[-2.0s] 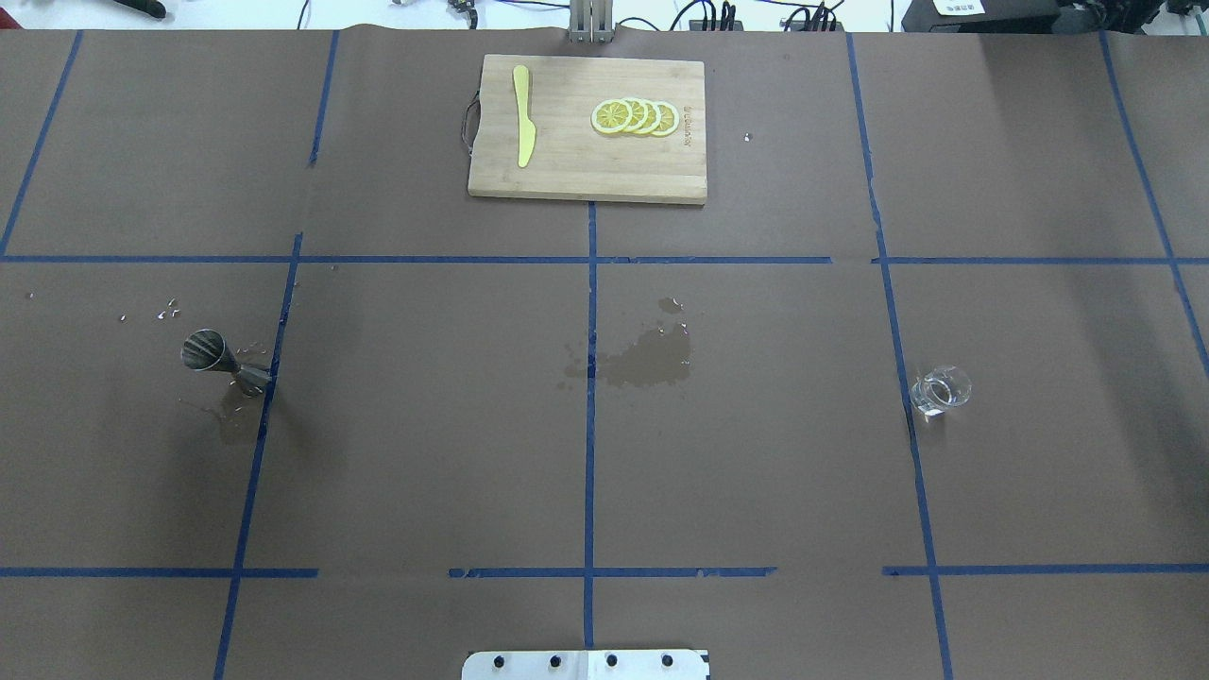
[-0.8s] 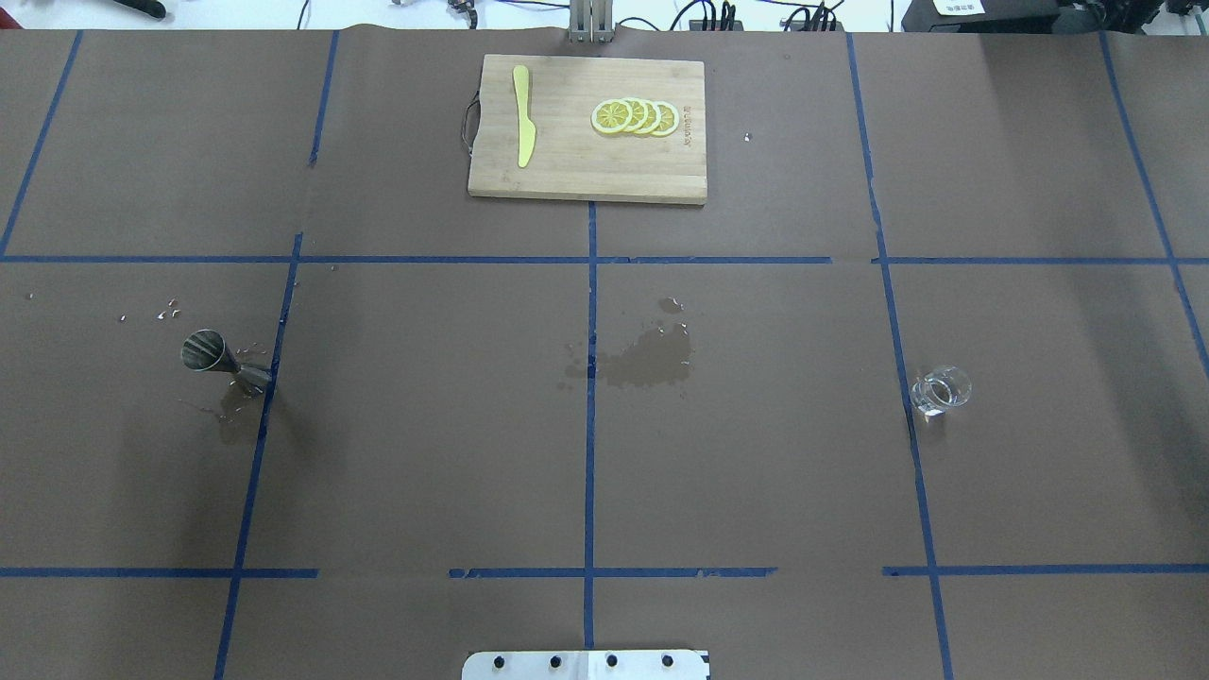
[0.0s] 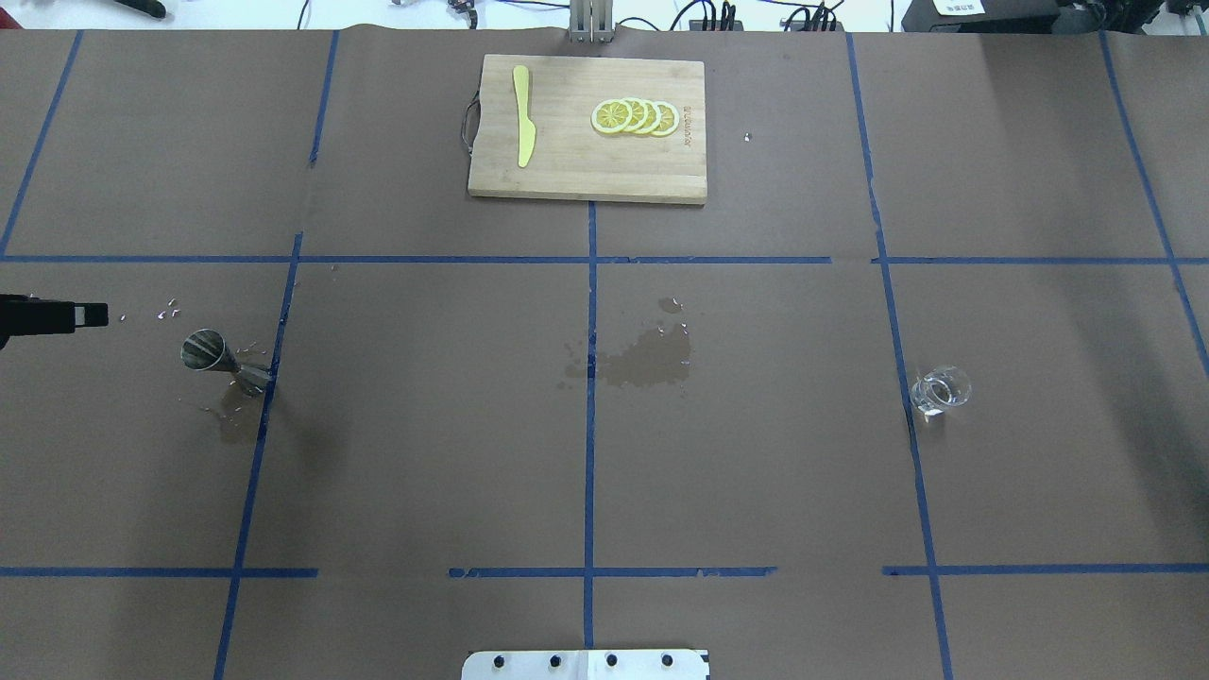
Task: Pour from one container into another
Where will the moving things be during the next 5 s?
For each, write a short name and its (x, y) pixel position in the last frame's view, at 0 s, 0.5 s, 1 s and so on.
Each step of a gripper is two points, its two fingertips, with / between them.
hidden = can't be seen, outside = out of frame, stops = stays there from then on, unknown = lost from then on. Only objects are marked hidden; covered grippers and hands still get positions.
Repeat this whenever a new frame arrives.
robot's left gripper: (38, 309)/(101, 316) (86, 351)/(156, 356) (133, 384)/(209, 386) (134, 395)/(215, 398) (161, 397)/(238, 395) (183, 394)/(256, 393) (208, 394)/(277, 392) (190, 374)/(256, 371) (193, 369)/(253, 367) (210, 364)/(258, 362) (224, 358)/(247, 357)

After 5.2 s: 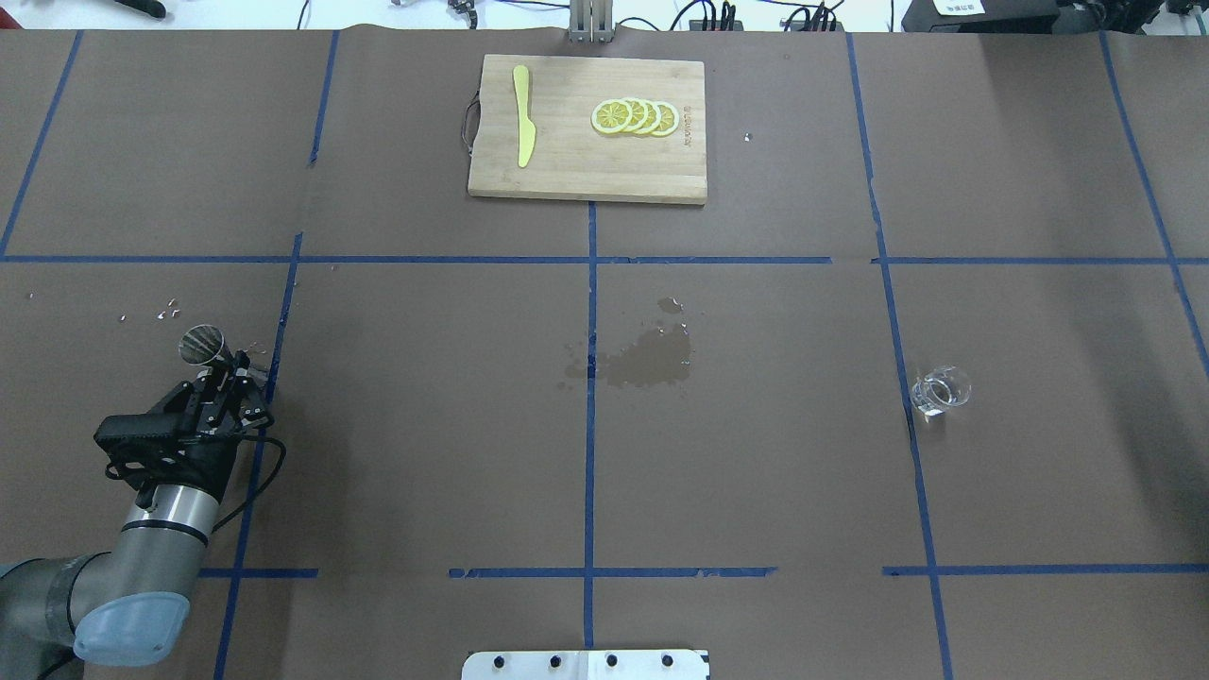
steel jigger: (223, 359) (219, 351) (234, 345) (279, 337) (324, 328) (361, 321) (378, 325) (395, 329) stops
robot's left gripper: (225, 356)/(245, 355) (223, 346)/(240, 346) (242, 340)/(258, 340) (302, 330)/(318, 331) (351, 315)/(368, 317) (378, 317)/(395, 320) (393, 320)/(410, 323) (398, 319)/(415, 323) (404, 317)/(422, 321) stops
robot's right gripper: outside outside (1172, 254)/outside (1087, 293)/(1143, 280) (1030, 304)/(1092, 294) (988, 335)/(1059, 325) (943, 388)/(1017, 379) (929, 412)/(1004, 404) (917, 409)/(992, 402) (908, 414)/(981, 406) (908, 415)/(980, 407)

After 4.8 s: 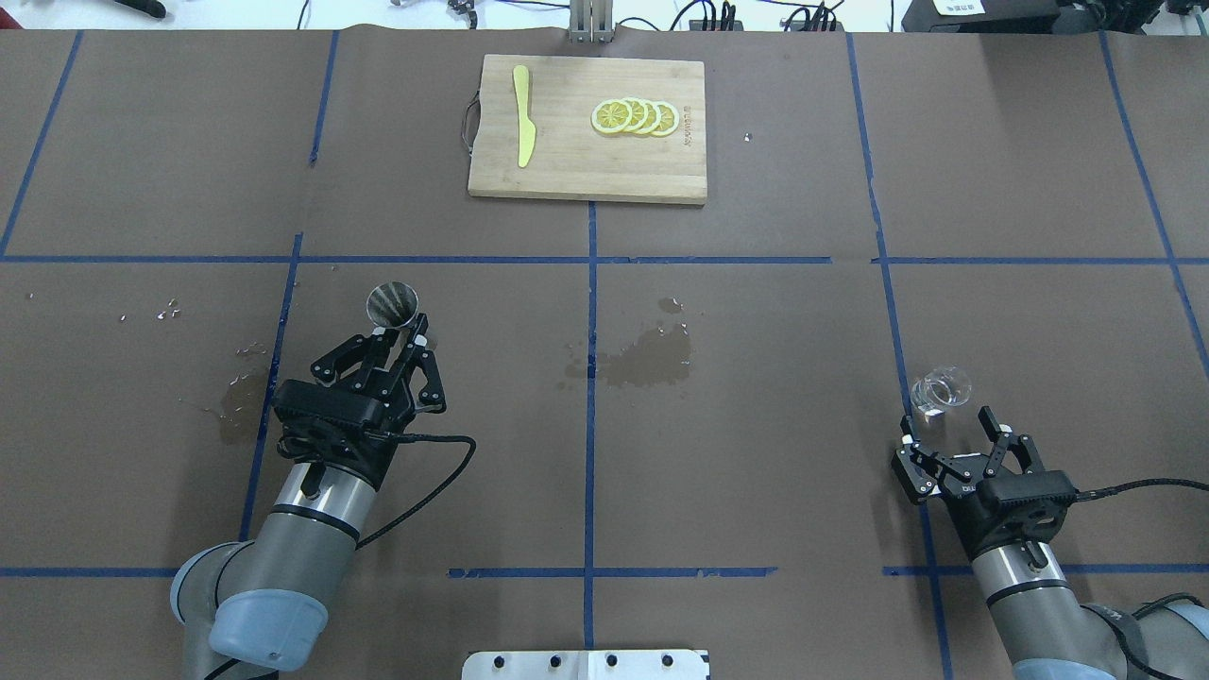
steel jigger: (400, 323) (400, 323) (400, 323) (400, 323) (400, 323) (404, 325) (427, 323) (501, 317) (565, 320) (596, 331) (621, 332)
small clear glass cup: (941, 391) (941, 391) (941, 391) (941, 391) (941, 391) (929, 373) (896, 339) (826, 304) (764, 289) (723, 283) (681, 284)
robot's left gripper: (406, 313)/(423, 317) (406, 312)/(423, 316) (406, 313)/(423, 317) (406, 312)/(423, 316) (406, 312)/(423, 316) (407, 314)/(424, 318) (425, 310)/(443, 315) (497, 308)/(514, 315) (565, 315)/(581, 323) (597, 326)/(612, 335) (625, 327)/(639, 337)
robot's right gripper: (907, 416)/(979, 408) (910, 411)/(982, 404) (899, 399)/(971, 393) (897, 393)/(966, 389) (903, 389)/(960, 386) (905, 379)/(943, 377) (872, 332)/(913, 329) (790, 300)/(833, 295) (722, 286)/(767, 280) (688, 283)/(736, 274) (647, 286)/(695, 274)

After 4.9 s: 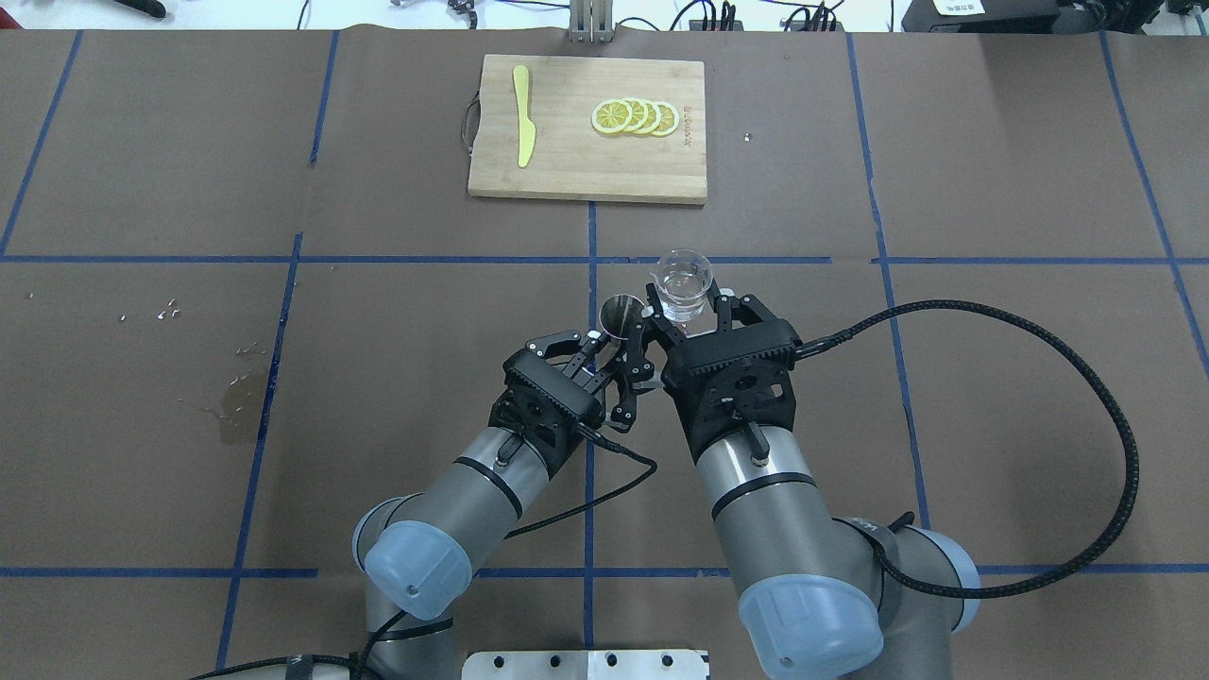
robot's right gripper: (651, 286)/(699, 274) (649, 289)/(696, 275) (651, 289)/(697, 271) (660, 295)/(703, 271) (666, 299)/(704, 272) (668, 301)/(703, 272) (676, 304)/(707, 273) (678, 304)/(706, 271) (683, 301)/(705, 265) stops

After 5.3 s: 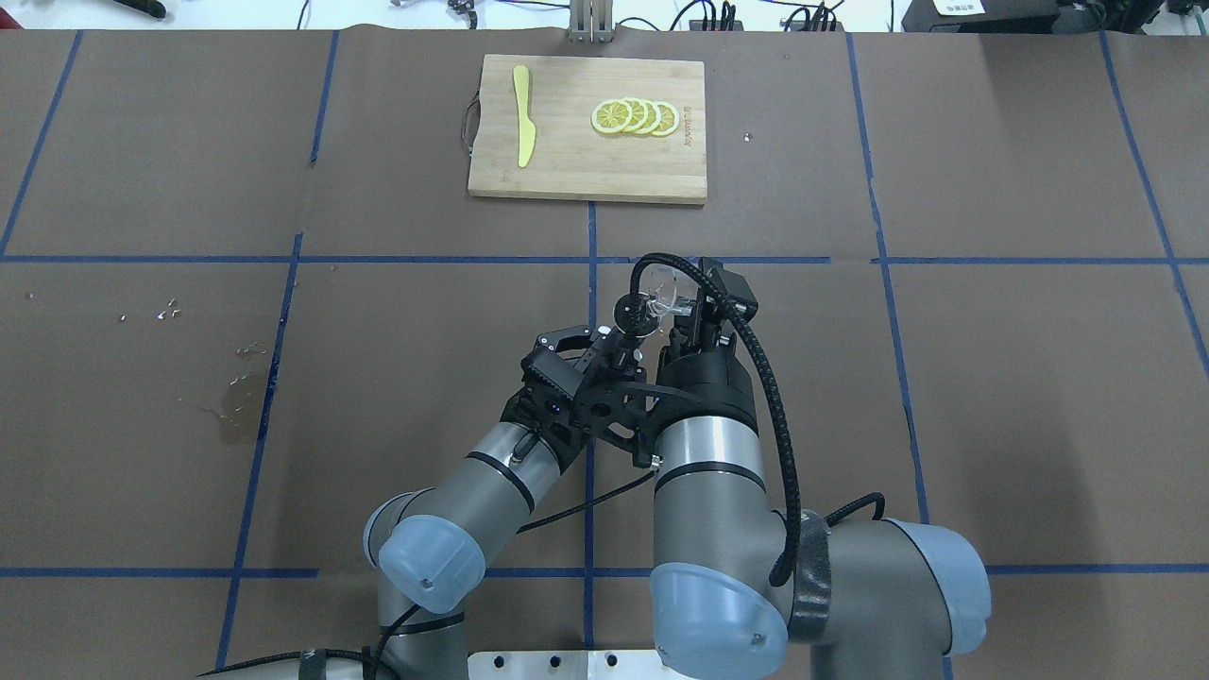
steel jigger: (633, 331) (628, 324) (563, 307) (461, 302) (271, 319) (182, 332) (180, 336) (199, 350) (219, 365) stops
small clear glass cup: (669, 297) (684, 280) (779, 292) (880, 311) (911, 324) (910, 325) (904, 323) stops
robot's left gripper: (631, 322)/(645, 333) (627, 316)/(641, 327) (562, 298)/(577, 307) (447, 291)/(462, 300) (262, 307)/(277, 316) (167, 322)/(182, 328) (188, 327)/(204, 332) (217, 354)/(232, 359) (231, 361)/(245, 365) stops
robot's right gripper: (685, 297)/(706, 262) (674, 287)/(716, 263) (747, 294)/(794, 283) (864, 315)/(907, 307) (884, 324)/(926, 317) (882, 324)/(923, 316) (876, 322)/(917, 315) (872, 321)/(913, 314) stops

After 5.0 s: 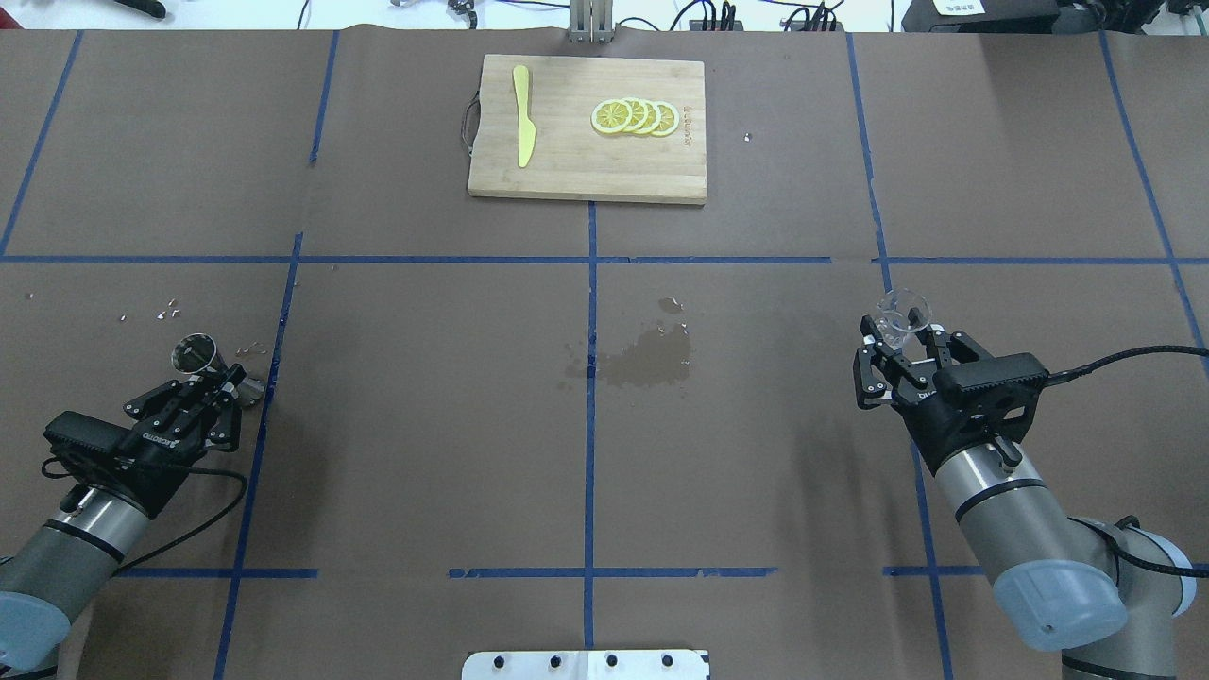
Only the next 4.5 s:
small clear glass cup: (897, 319) (890, 317) (888, 315) (888, 315) (888, 316) (888, 318) (897, 327) (920, 346) (937, 373) (933, 383)
robot's left gripper: (228, 364)/(242, 368) (227, 365)/(241, 369) (218, 365)/(243, 372) (193, 366)/(255, 384) (183, 379)/(246, 404) (141, 420)/(199, 460) (73, 426)/(125, 475) outside/(28, 441) outside outside
robot's right gripper: (866, 318)/(908, 311) (858, 316)/(899, 309) (856, 316)/(897, 309) (854, 315)/(896, 309) (853, 316)/(895, 309) (853, 316)/(894, 309) (863, 324)/(904, 317) (895, 341)/(932, 338) (912, 364)/(947, 361) (904, 380)/(940, 375)

